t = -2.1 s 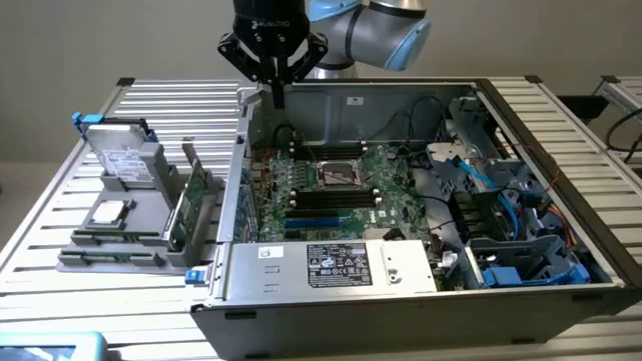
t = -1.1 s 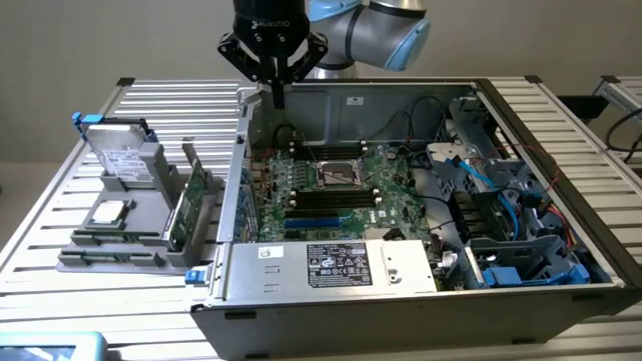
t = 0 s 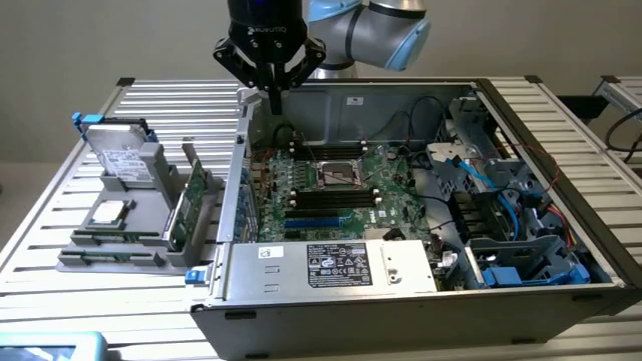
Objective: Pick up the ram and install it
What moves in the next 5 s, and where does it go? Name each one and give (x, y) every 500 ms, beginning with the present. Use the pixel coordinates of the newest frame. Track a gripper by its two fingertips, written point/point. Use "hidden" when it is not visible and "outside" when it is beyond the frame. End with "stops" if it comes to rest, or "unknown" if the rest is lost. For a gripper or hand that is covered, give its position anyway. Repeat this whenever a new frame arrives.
gripper: (276, 112)/(276, 112) (266, 114)/(266, 114) (254, 115)/(253, 115) (241, 119)/(241, 119) (229, 123)/(228, 123) (217, 130)/(217, 130) (211, 140)/(210, 140) (204, 150)/(203, 150) (193, 157)/(193, 157) (178, 160)/(178, 160) (163, 162)/(162, 162)

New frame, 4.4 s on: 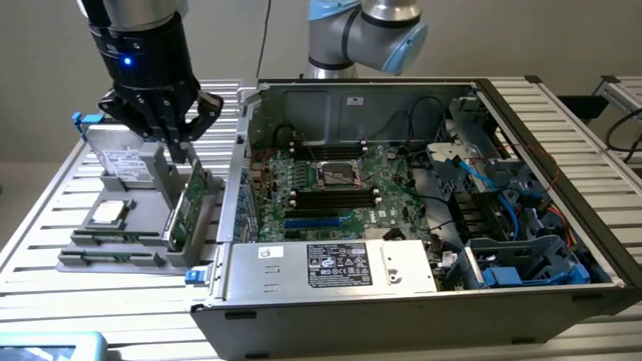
gripper: (182, 159)/(181, 159) (166, 162)/(165, 162) (150, 164)/(150, 164) (135, 166)/(134, 166) (120, 168)/(120, 168) (106, 170)/(106, 170) (93, 172)/(92, 172) (84, 175)/(84, 175) (81, 178)/(80, 178) stops

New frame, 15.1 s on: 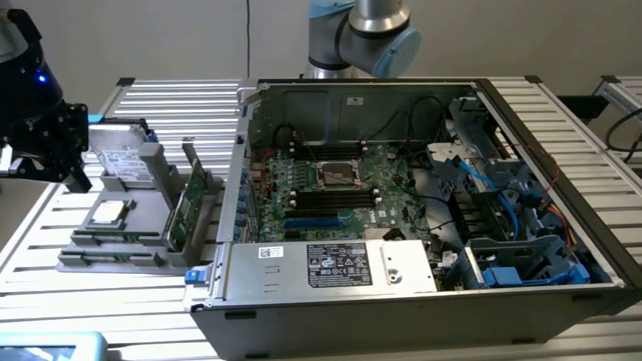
gripper: (82, 191)/(82, 191) (82, 191)/(81, 191) (86, 185)/(77, 198) (90, 187)/(77, 206) (92, 195)/(78, 214) (94, 201)/(81, 221) (97, 206)/(84, 225) (100, 210)/(87, 229) (103, 214)/(92, 233) (107, 219)/(95, 238) (109, 224)/(98, 243)

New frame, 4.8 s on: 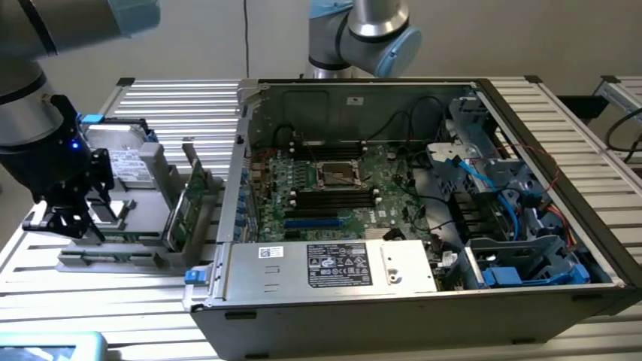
gripper: (108, 222)/(97, 241) (111, 227)/(100, 246) (113, 231)/(102, 250) (114, 233)/(103, 252) (116, 237)/(105, 257) (118, 241)/(108, 260) (121, 244)/(111, 263) (123, 246)/(113, 265) (124, 248)/(114, 267) (124, 251)/(116, 266) (118, 255)/(116, 257)

